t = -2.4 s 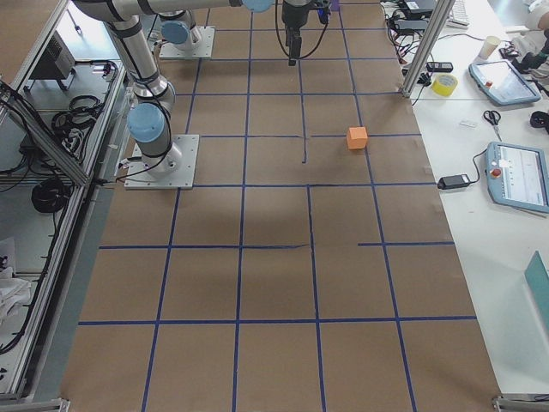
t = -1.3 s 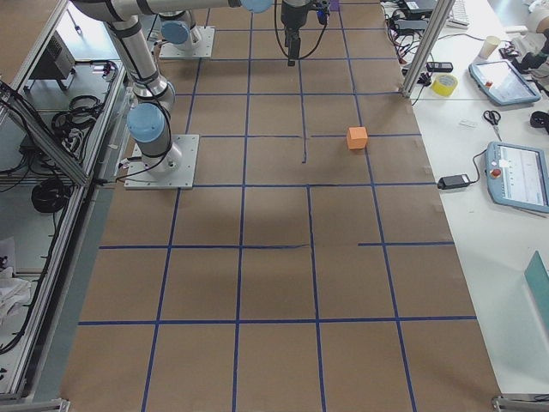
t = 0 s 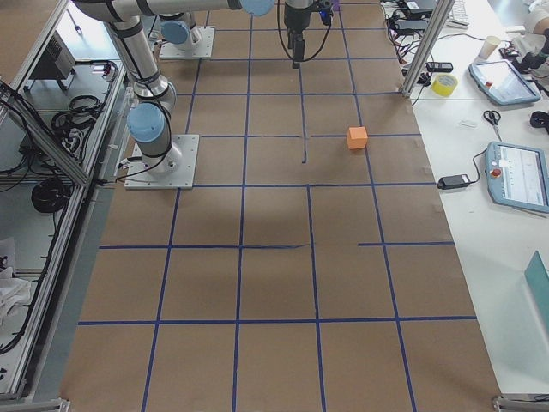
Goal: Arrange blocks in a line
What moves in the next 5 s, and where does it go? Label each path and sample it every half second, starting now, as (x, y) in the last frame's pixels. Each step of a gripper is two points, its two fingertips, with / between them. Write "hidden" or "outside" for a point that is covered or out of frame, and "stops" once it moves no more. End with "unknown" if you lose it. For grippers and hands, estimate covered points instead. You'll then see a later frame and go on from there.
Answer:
orange block: (357, 137) (357, 137) (357, 137) (356, 138) (356, 138) (357, 138) (358, 136) (348, 111) (339, 87) (332, 78) (328, 83)
robot's right gripper: (290, 50)/(295, 68) (310, 56)/(315, 73) (343, 95)/(348, 112) (354, 122)/(359, 139) (356, 124)/(361, 141) (355, 129)/(360, 145) (357, 132)/(360, 142) (354, 105)/(357, 114) (338, 77)/(339, 86) (328, 77)/(330, 85) (325, 80)/(327, 87)

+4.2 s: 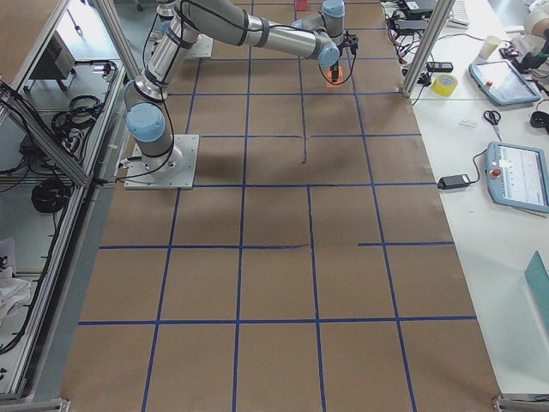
robot's left gripper: outside outside outside outside outside outside outside (336, 25)/(342, 34) (342, 55)/(348, 65) (331, 67)/(337, 78) (327, 72)/(333, 84)
robot's right gripper: (333, 74)/(334, 82) (326, 79)/(328, 87) (325, 80)/(327, 88) (326, 75)/(329, 87) (332, 70)/(335, 85) (314, 59)/(319, 75) (290, 50)/(296, 66) (282, 54)/(288, 70) (283, 55)/(289, 70) (291, 56)/(296, 71) (292, 55)/(298, 71)

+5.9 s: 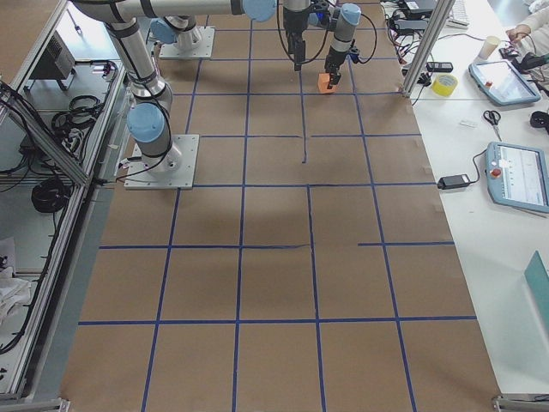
orange block: (327, 83) (332, 58) (336, 32) (339, 18) hidden hidden hidden hidden hidden hidden hidden
robot's left gripper: (325, 80)/(329, 88) (334, 64)/(337, 70) (340, 30)/(344, 36) (332, 5)/(335, 10) outside outside outside outside/(319, 2) (317, 3)/(317, 8) stops

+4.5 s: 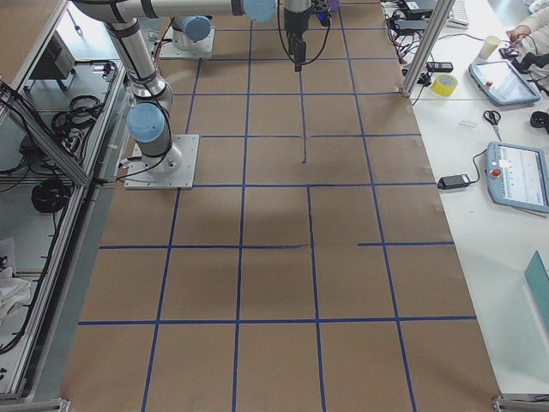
robot's left gripper: (317, 3)/(317, 8) (316, 2)/(316, 7) (316, 2)/(317, 8) (317, 3)/(317, 8) (317, 4)/(317, 8) (316, 4)/(317, 10) outside/(321, 1) outside outside outside outside

